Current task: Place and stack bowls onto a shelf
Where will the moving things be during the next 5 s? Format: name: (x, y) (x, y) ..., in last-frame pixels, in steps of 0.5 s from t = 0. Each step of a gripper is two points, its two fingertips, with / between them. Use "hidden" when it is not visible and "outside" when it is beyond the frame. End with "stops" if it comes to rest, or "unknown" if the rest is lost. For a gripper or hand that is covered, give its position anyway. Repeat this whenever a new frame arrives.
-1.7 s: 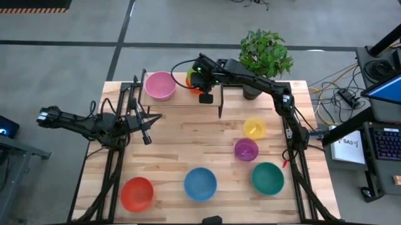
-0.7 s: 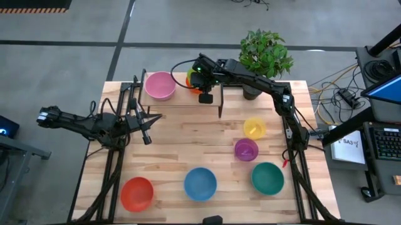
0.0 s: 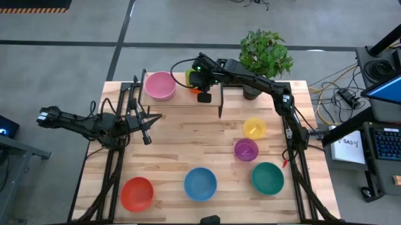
robot's left gripper: (162, 115)/(162, 115) (162, 115)/(162, 115) (162, 115)/(162, 115) (162, 115)/(162, 115) (162, 115)/(162, 115) (162, 115)/(162, 115) (162, 115)/(162, 115) (162, 115)/(162, 115) (162, 114)/(162, 114) (169, 124)/(169, 124) (188, 156)/(188, 156)
robot's right gripper: (196, 85)/(196, 83) (195, 85)/(195, 82) (195, 84)/(195, 83) (195, 85)/(196, 82) (192, 83)/(192, 78) (181, 80)/(181, 80) (183, 81)/(183, 81) (191, 102)/(191, 102) (214, 131)/(214, 130) (223, 135)/(223, 135) (224, 136)/(224, 136)

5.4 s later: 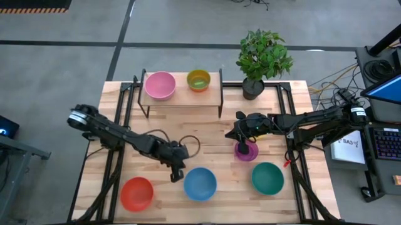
blue bowl: (200, 184) (200, 184) (201, 185) (200, 185) (189, 164) (165, 89) (160, 82) stops
robot's left gripper: (185, 167)/(185, 167) (189, 169)/(189, 170) (191, 167)/(192, 176) (194, 174)/(194, 175) (189, 150)/(189, 150) (151, 73)/(151, 73) (149, 77)/(149, 77) (146, 76)/(147, 77) (144, 71)/(147, 73) (155, 61)/(157, 63) (156, 70)/(156, 70)

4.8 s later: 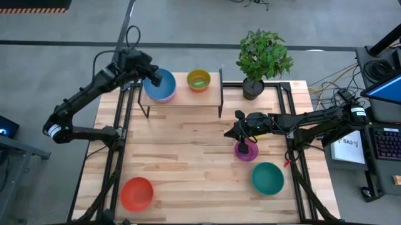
robot's left gripper: (158, 67)/(158, 67) (154, 71)/(154, 71) (163, 88)/(163, 88) (162, 90)/(162, 90) (165, 92)/(165, 92) (160, 98)/(160, 98) (163, 95)/(163, 95) (175, 114)/(175, 114) (175, 107)/(175, 107) (172, 105)/(172, 105) (170, 102)/(170, 102)
robot's right gripper: (223, 135)/(223, 135) (223, 135)/(223, 135) (223, 135)/(223, 135) (223, 135)/(223, 135) (223, 135)/(223, 135) (222, 135)/(222, 135) (222, 135)/(222, 135) (223, 139)/(223, 139) (235, 145)/(235, 145) (233, 154)/(237, 150) (236, 153)/(238, 150)

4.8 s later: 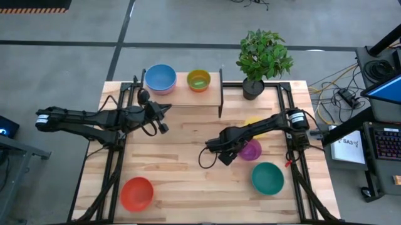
translucent purple bowl: (249, 149) (237, 143) (224, 136) (216, 119) (209, 99) (201, 80) stops
robot's left gripper: (172, 104)/(172, 104) (170, 102)/(170, 102) (170, 102)/(170, 102) (170, 102)/(170, 102) (170, 102)/(170, 102) (169, 102)/(169, 102) (169, 102)/(169, 102) (169, 105)/(169, 105) (172, 129)/(172, 129) (160, 156)/(160, 156) (141, 167)/(141, 167)
robot's right gripper: (235, 154)/(239, 149) (235, 156)/(235, 155) (213, 153)/(213, 153) (200, 118)/(200, 118) (199, 85)/(199, 85) (201, 84)/(201, 84) (199, 84)/(199, 80) (191, 93)/(191, 92) (205, 130)/(205, 130) (217, 146)/(217, 146) (218, 145)/(218, 145)

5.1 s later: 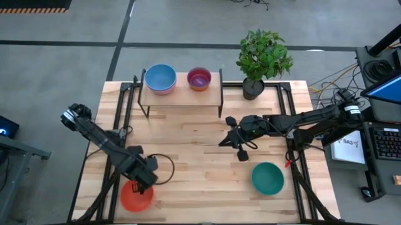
red bowl: (137, 194) (137, 194) (139, 196) (155, 162) (166, 123) (161, 89) (158, 75) (160, 71) stops
robot's left gripper: (141, 171)/(141, 172) (142, 174)/(142, 179) (147, 180)/(147, 182) (156, 174)/(156, 174) (156, 114)/(156, 114) (142, 81)/(142, 81) (145, 67)/(145, 67) (147, 65)/(148, 65) (143, 62)/(146, 64) (142, 52)/(145, 54) (149, 49)/(149, 49)

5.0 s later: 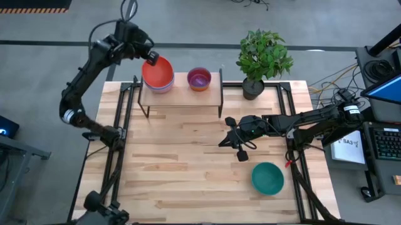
robot's left gripper: (149, 49)/(149, 49) (145, 61)/(145, 61) (145, 65)/(145, 65) (167, 66)/(167, 66) (178, 72)/(178, 72) (175, 71)/(175, 71) (161, 59)/(161, 59) (163, 59)/(163, 59) (181, 93)/(181, 93) (184, 116)/(184, 116) (170, 111)/(170, 111)
robot's right gripper: (218, 146)/(218, 146) (218, 146)/(218, 146) (218, 146)/(218, 146) (218, 146)/(218, 146) (218, 146)/(218, 146) (218, 146)/(218, 146) (217, 145)/(217, 145) (217, 145)/(217, 145) (217, 144)/(217, 144) (221, 140)/(221, 140) (239, 130)/(239, 130)

